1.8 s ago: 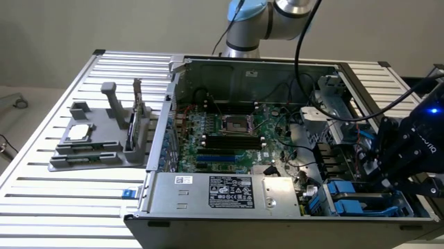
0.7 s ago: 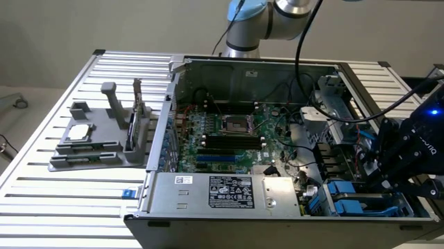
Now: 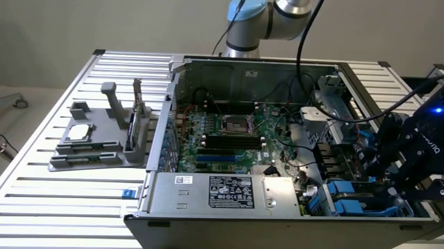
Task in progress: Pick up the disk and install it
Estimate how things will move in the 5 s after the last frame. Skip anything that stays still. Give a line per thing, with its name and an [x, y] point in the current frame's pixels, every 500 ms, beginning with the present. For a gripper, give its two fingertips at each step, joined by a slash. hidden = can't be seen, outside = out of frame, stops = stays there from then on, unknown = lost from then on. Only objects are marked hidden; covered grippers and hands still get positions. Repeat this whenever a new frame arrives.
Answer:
gripper: [378, 193]/[371, 177] [383, 191]/[374, 172] [387, 188]/[377, 168] [388, 188]/[378, 168] [387, 189]/[377, 169] [381, 191]/[372, 170] [367, 191]/[359, 170] [360, 191]/[352, 170] stops

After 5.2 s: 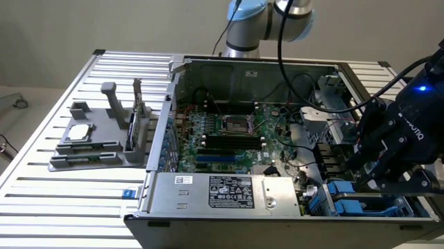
gripper: [359, 189]/[351, 169] [353, 176]/[346, 157] [350, 165]/[343, 148] [356, 163]/[348, 146] [364, 164]/[355, 147] [366, 164]/[357, 147] [369, 163]/[359, 147] [371, 164]/[362, 147] [372, 164]/[363, 148] [372, 164]/[364, 150] [370, 161]/[367, 156]

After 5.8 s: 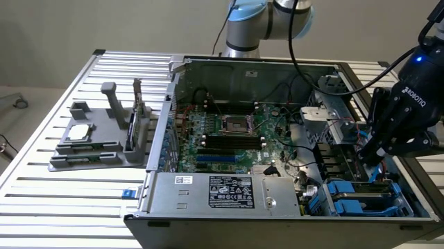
gripper: [369, 163]/[367, 158] [368, 163]/[366, 159] [366, 163]/[364, 159] [361, 163]/[359, 159] [362, 164]/[360, 159] [364, 167]/[361, 162] [364, 172]/[362, 167] [365, 175]/[363, 171] stops

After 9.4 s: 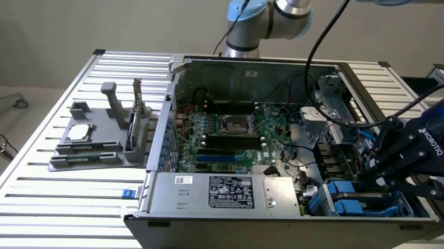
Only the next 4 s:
gripper: [365, 185]/[364, 181] [365, 187]/[363, 180] [368, 191]/[360, 173] [368, 192]/[360, 169] [367, 191]/[358, 168] [358, 191]/[350, 168] [347, 184]/[343, 171] [338, 175]/[338, 174] [335, 174]/[335, 173]

